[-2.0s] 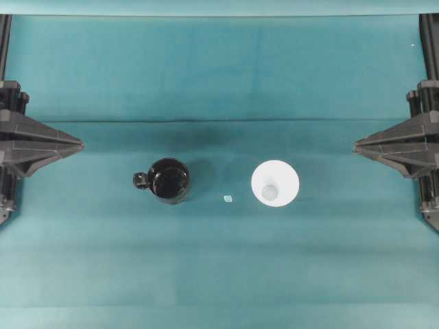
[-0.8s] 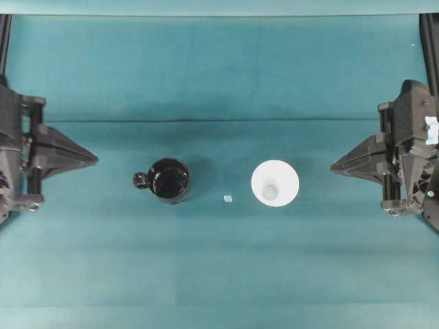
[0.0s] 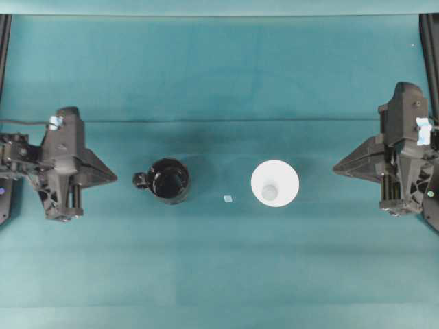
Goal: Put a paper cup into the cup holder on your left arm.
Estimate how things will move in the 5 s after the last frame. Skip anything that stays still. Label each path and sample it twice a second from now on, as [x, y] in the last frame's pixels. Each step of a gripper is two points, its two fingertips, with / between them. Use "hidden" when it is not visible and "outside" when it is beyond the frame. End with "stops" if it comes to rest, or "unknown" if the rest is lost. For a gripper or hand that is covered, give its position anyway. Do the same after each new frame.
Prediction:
black cup holder with handle: [167, 180] [167, 180] [167, 180] [167, 180] [167, 180] [167, 180] [167, 181] [167, 182] [174, 182] [204, 179] [219, 180]
robot's left gripper: [115, 177]/[116, 178] [118, 178]/[118, 179] [119, 170]/[120, 188] [126, 154]/[130, 194] [137, 158]/[140, 197] [140, 159]/[143, 198] [141, 169]/[142, 189] [140, 175]/[141, 188] [147, 174]/[147, 187] [178, 170]/[179, 183] [192, 171]/[193, 184]

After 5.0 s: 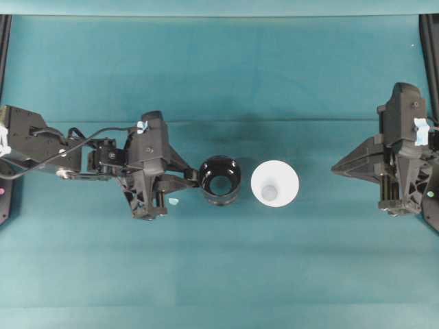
robot's left gripper: [192, 171]/[193, 184] [197, 172]/[198, 185] [198, 170]/[199, 183] [199, 172]/[200, 185] [198, 173]/[199, 186] [197, 173]/[198, 186] [196, 165]/[199, 193] [196, 159]/[200, 193] [182, 156]/[186, 194] [173, 156]/[176, 194] [173, 155]/[176, 193]
robot's right gripper: [338, 170]/[338, 167] [338, 170]/[338, 167] [338, 170]/[338, 167] [338, 170]/[338, 167] [338, 170]/[338, 167] [338, 170]/[338, 167] [338, 170]/[338, 167] [338, 170]/[338, 167] [326, 174]/[334, 144] [301, 180]/[315, 137] [280, 183]/[295, 141]

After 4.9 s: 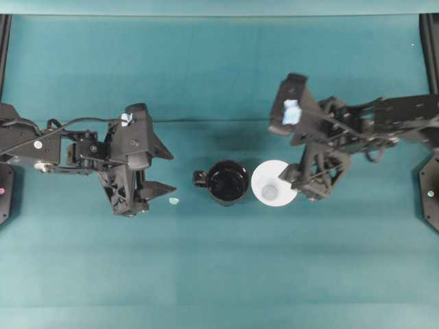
white paper cup: [275, 183] [275, 183] [275, 183] [274, 186] [282, 181] [276, 168] [245, 162] [228, 168] [227, 175] stops
robot's right gripper: [282, 182]/[296, 139] [273, 188]/[287, 148] [271, 185]/[283, 151] [277, 169]/[277, 169] [284, 169]/[284, 169] [295, 151]/[295, 151] [247, 141]/[247, 141] [234, 150]/[234, 150] [235, 157]/[235, 157] stops

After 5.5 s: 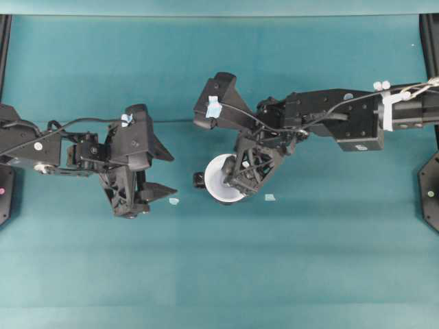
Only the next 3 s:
robot's right gripper: [232, 170]/[241, 151] [228, 177]/[244, 144] [229, 177]/[245, 143] [234, 177]/[249, 142] [249, 182]/[261, 144] [265, 187]/[272, 146] [276, 191]/[280, 149]

